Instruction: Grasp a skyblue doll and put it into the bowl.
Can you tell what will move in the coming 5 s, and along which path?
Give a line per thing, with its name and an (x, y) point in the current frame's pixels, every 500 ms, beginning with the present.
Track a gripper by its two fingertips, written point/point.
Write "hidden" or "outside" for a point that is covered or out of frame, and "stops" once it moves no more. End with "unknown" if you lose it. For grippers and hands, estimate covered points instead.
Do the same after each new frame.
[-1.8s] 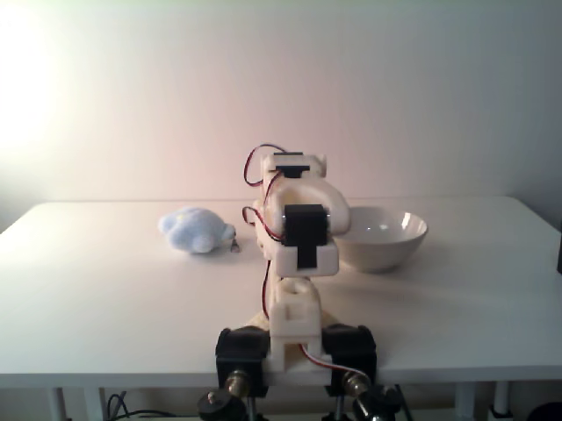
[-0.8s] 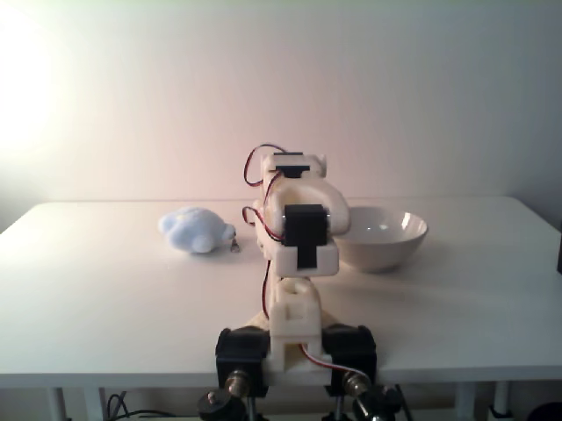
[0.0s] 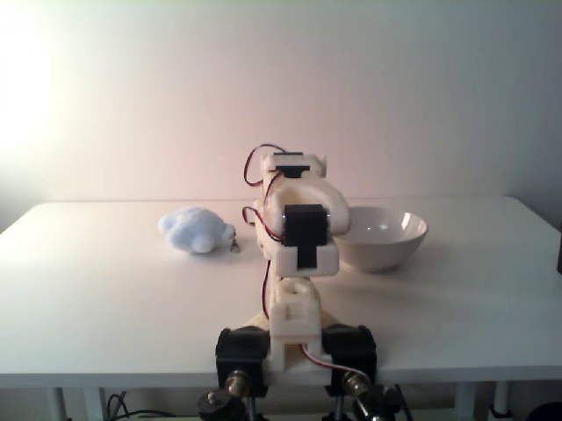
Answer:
white robot gripper: (280, 254)/(288, 254) (280, 254)/(288, 254) (280, 254)/(288, 254) (279, 227)/(287, 227) (272, 194)/(280, 194) (256, 153)/(265, 153) (241, 111)/(249, 111) (213, 107)/(224, 107) (174, 121)/(198, 123) (132, 117)/(202, 128) (140, 141)/(217, 157)

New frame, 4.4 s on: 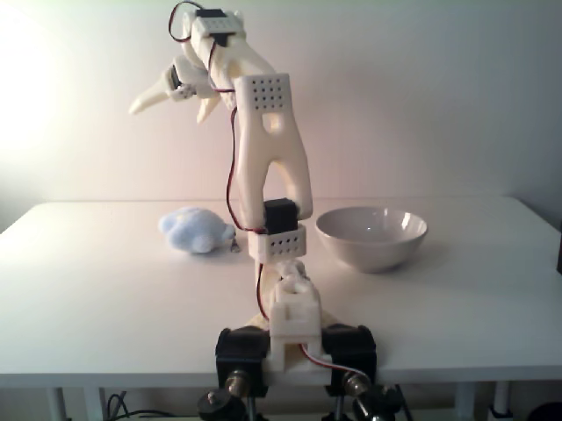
sky-blue plush doll: (197, 231) (197, 231) (197, 231) (197, 231) (198, 230) (200, 229) (202, 229) (202, 231) (209, 231) (209, 230) (198, 168)
white robot gripper: (131, 112)/(198, 122) (139, 136)/(214, 152) (146, 160)/(229, 181) (146, 172)/(233, 198) (141, 184)/(231, 213) (138, 200)/(230, 232) (139, 210)/(230, 241) (156, 230)/(230, 241) (197, 244)/(225, 242) (196, 243)/(224, 241) (189, 178)/(213, 174)

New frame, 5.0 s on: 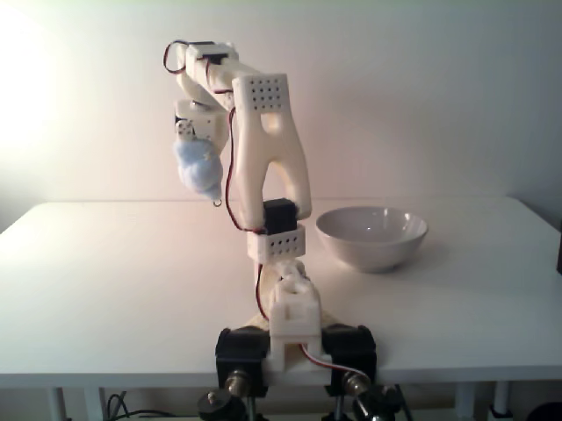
sky-blue plush doll: (198, 168) (254, 153) (309, 138) (355, 129) (367, 150) (373, 160) (385, 200) (389, 229) stops
white robot gripper: (189, 178)/(213, 174) (245, 159)/(270, 156) (302, 140)/(326, 139) (349, 130)/(374, 130) (362, 155)/(389, 154) (369, 168)/(395, 166) (332, 155)/(395, 169) (314, 139)/(395, 160) (315, 119)/(367, 125) (295, 98)/(316, 96) (269, 70)/(279, 70)

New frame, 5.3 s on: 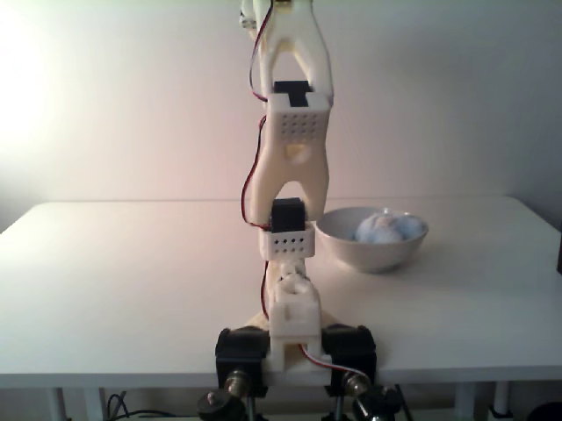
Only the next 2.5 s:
white robot gripper: (266, 37)/(275, 37) (278, 108)/(287, 108) (280, 165)/(289, 165) (280, 218)/(288, 218) (280, 249)/(288, 249) (280, 248)/(288, 248)

